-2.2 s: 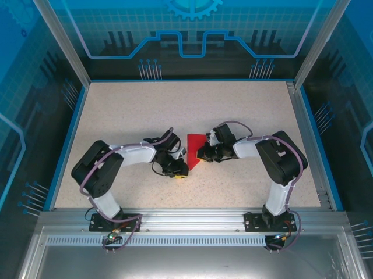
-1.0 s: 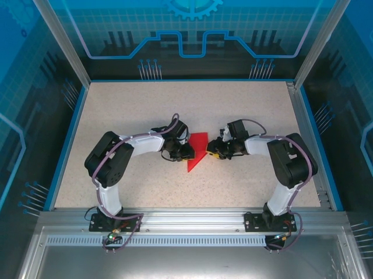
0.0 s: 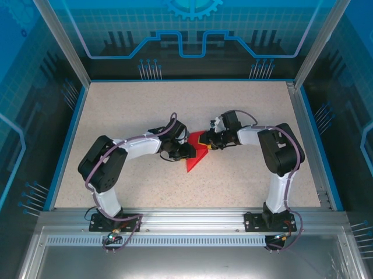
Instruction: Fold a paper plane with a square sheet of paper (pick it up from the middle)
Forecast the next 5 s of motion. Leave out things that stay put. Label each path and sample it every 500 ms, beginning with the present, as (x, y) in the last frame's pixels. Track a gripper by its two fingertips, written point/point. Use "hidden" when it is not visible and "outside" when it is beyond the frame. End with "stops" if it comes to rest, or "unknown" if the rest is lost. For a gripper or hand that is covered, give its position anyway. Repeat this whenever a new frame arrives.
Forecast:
robot's left gripper: (188, 158)/(194, 157) (189, 163)/(198, 163) (188, 162)/(199, 165) (186, 163)/(195, 165) (187, 163)/(193, 164) (188, 163)/(193, 164) (192, 162)/(193, 163) (190, 163)/(194, 164) (188, 164)/(190, 165) (188, 163)/(195, 166) (186, 162)/(194, 164)
robot's right gripper: (198, 142)/(201, 145) (200, 141)/(201, 142) (199, 141)/(201, 142) (199, 141)/(200, 142) (199, 141)/(201, 143) (200, 142)/(201, 144) (200, 141)/(202, 143) (204, 136)/(208, 140) (203, 136)/(208, 141) (203, 136)/(209, 142) (204, 141)/(211, 147)

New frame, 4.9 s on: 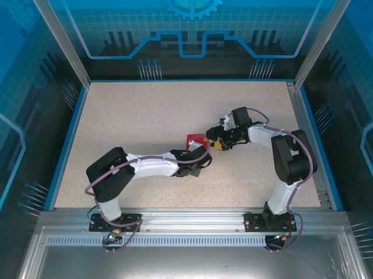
robot's left gripper: (187, 163)/(195, 165) (184, 156)/(192, 157) (187, 160)/(197, 162) (186, 160)/(198, 163) (185, 160)/(197, 163) (187, 162)/(195, 164) (186, 160)/(194, 162) (183, 162)/(191, 164) (185, 161)/(192, 162) (188, 161)/(190, 161) (187, 161)/(188, 161)
robot's right gripper: (204, 140)/(211, 145) (200, 144)/(206, 149) (198, 139)/(202, 143) (198, 138)/(201, 140) (198, 138)/(200, 140) (198, 138)/(200, 140) (198, 138)/(200, 140) (198, 139)/(200, 141) (198, 139)/(200, 141) (198, 140)/(200, 141) (200, 139)/(203, 142)

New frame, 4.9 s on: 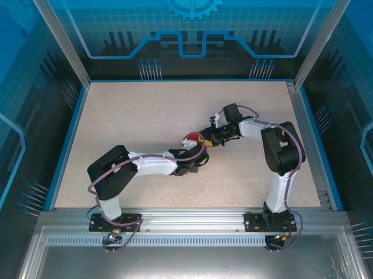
robot's right gripper: (199, 140)/(201, 142) (207, 140)/(211, 143) (197, 147)/(199, 148) (191, 147)/(192, 148) (190, 145)/(192, 146) (192, 147)/(193, 148) (191, 142)/(193, 143) (189, 144)/(191, 146) (190, 146)/(192, 147) stops

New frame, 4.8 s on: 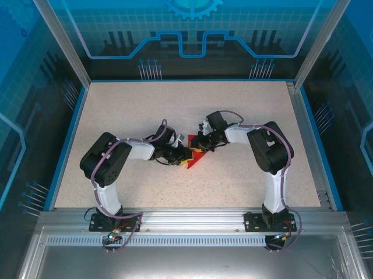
robot's left gripper: (190, 161)/(193, 159) (190, 160)/(192, 159) (193, 160)/(193, 160) (192, 164)/(193, 163) (192, 166)/(192, 166) (191, 167)/(192, 166) (190, 168)/(192, 167) (190, 167)/(192, 166) (191, 167)/(192, 166) (193, 171)/(194, 170) (184, 173)/(188, 171)

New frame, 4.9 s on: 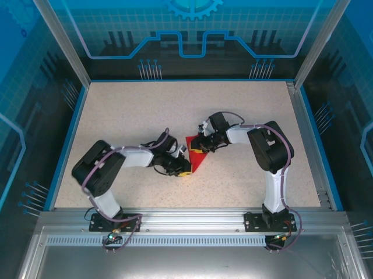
robot's left gripper: (189, 173)/(192, 172) (183, 165)/(186, 164) (196, 158)/(198, 157) (194, 164)/(196, 163) (196, 168)/(198, 167) (196, 171)/(199, 170) (185, 171)/(187, 170) (188, 161)/(190, 159) (192, 165)/(193, 164) stops

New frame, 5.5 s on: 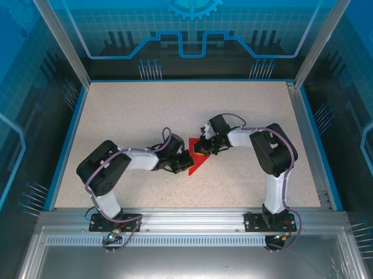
robot's left gripper: (193, 166)/(193, 166) (193, 166)/(193, 166) (193, 166)/(193, 166) (193, 166)/(193, 166) (192, 170)/(193, 169) (194, 157)/(196, 156) (195, 163)/(198, 161) (194, 172)/(197, 171) (194, 178)/(196, 177) (187, 170)/(189, 168) (195, 161)/(198, 159)
robot's right gripper: (194, 152)/(195, 152) (202, 139)/(202, 140) (206, 129)/(208, 130) (194, 149)/(195, 149) stops

